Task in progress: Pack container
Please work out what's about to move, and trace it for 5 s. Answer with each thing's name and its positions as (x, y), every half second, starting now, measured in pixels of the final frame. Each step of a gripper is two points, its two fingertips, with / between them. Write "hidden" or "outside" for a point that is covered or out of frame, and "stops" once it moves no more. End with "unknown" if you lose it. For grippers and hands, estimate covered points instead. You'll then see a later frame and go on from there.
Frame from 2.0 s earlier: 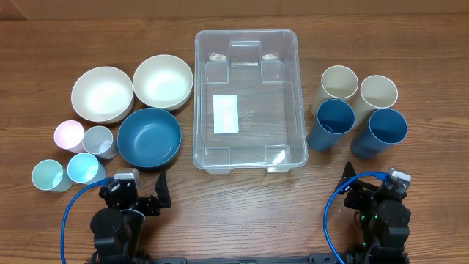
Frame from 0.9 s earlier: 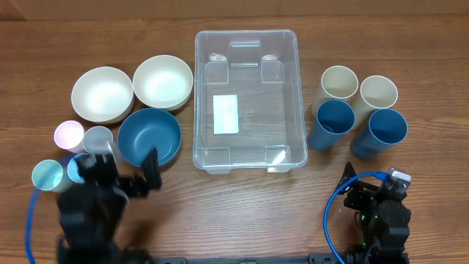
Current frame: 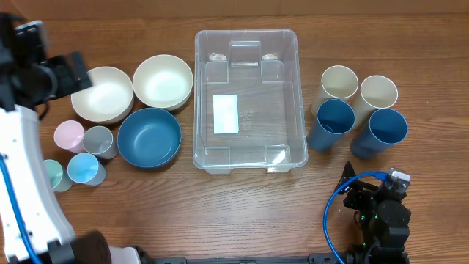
cream bowl: (103, 95) (103, 95) (104, 95) (99, 88) (100, 49) (222, 25) (261, 48) (256, 70) (251, 79) stops
robot's left gripper: (43, 89)/(86, 72) (42, 103)/(72, 83) (72, 110)/(87, 99) (80, 100)/(80, 100) (56, 63)/(56, 63) (204, 6)/(204, 6) (232, 57)/(232, 57) (227, 71)/(227, 71) (224, 63)/(241, 57) (145, 44)/(170, 33) (122, 78)/(139, 68)

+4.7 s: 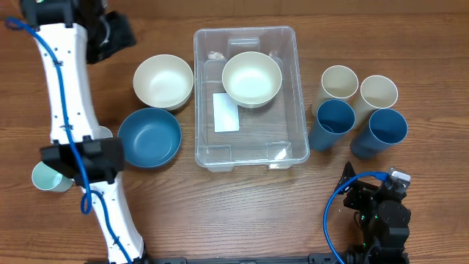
cream bowl: (163, 82) (163, 82) (163, 76) (162, 77) (165, 58) (237, 54) (251, 68) (251, 76) stops
robot's left gripper: (114, 55)/(137, 44) (132, 89)/(146, 80) (137, 87)/(145, 82) (138, 86)/(138, 86) (123, 49)/(123, 49) (208, 48)/(209, 48) (224, 70)/(225, 70) (207, 67)/(221, 64) (176, 53)/(199, 52) (142, 62)/(166, 61) (129, 112)/(154, 110)

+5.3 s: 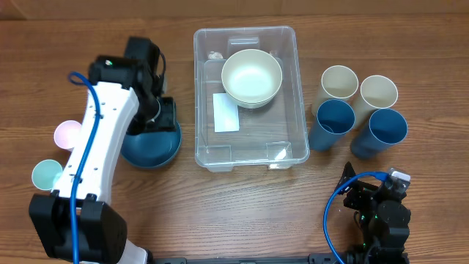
blue bowl: (149, 138) (149, 138) (148, 138) (145, 140) (144, 143) (144, 138) (146, 125) (174, 101) (207, 75) (241, 48) (254, 73)
robot's left gripper: (152, 131)/(173, 129) (163, 144)/(181, 141) (167, 145)/(181, 142) (172, 147)/(181, 146) (175, 144)/(177, 143) (175, 140)/(176, 140) (178, 121)/(178, 121) (175, 90)/(175, 90) (241, 64)/(241, 64) (265, 71)/(265, 71) (258, 75)/(268, 84)

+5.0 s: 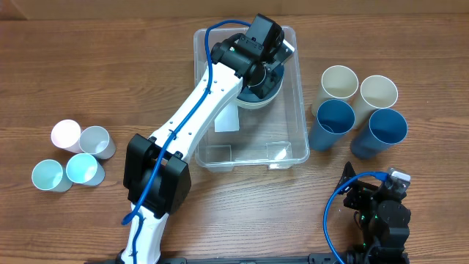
small green cup: (51, 176) (51, 176) (51, 176) (51, 176) (51, 176) (51, 176) (51, 176) (51, 176) (52, 176) (46, 167) (47, 130)
robot's left gripper: (258, 75)/(268, 84) (244, 58)/(258, 68) (140, 47)/(168, 50) (54, 152)/(71, 142) (45, 198)/(56, 175) (36, 193)/(48, 168) (42, 197)/(52, 177) (35, 198)/(44, 181) (44, 188)/(44, 187) (42, 190)/(42, 190) (40, 119)/(40, 119)

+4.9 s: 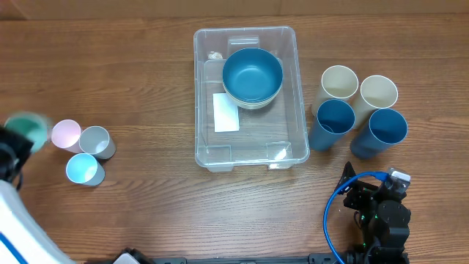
small green cup: (29, 133) (119, 121) (208, 109) (224, 108) stops
small pink cup: (69, 136) (69, 136) (69, 136) (69, 136) (69, 136) (69, 136) (69, 136) (69, 136) (69, 136) (62, 126) (54, 87)
robot's left gripper: (22, 145)/(22, 145) (185, 80)/(185, 80) (215, 104)/(215, 104) (207, 103)/(211, 103) (199, 88)/(211, 89) (122, 99)/(130, 98) (31, 156)/(48, 138) (50, 151)/(62, 136) (61, 150)/(67, 142) (62, 149)/(62, 149) (57, 73)/(57, 72)

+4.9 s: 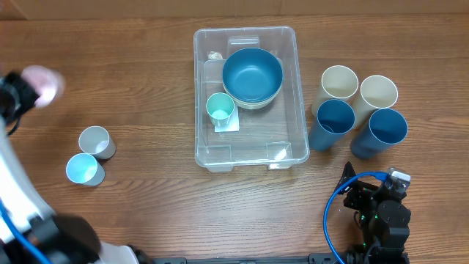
small green cup: (221, 110) (224, 112) (228, 115) (232, 117) (233, 117) (231, 117) (231, 117) (230, 117) (227, 117) (224, 115) (222, 113)
small pink cup: (42, 86) (103, 90) (164, 95) (226, 99) (233, 110) (231, 114) (231, 114) hidden hidden hidden (221, 109)
robot's left gripper: (33, 97)/(34, 97) (196, 75)/(196, 75) (216, 92)/(216, 92) (213, 100)/(213, 100) (217, 107)/(218, 107) (209, 102)/(224, 105) (249, 109)/(249, 109) (252, 128)/(252, 128) (243, 127)/(243, 127) (236, 125)/(237, 125) (234, 124)/(234, 124)

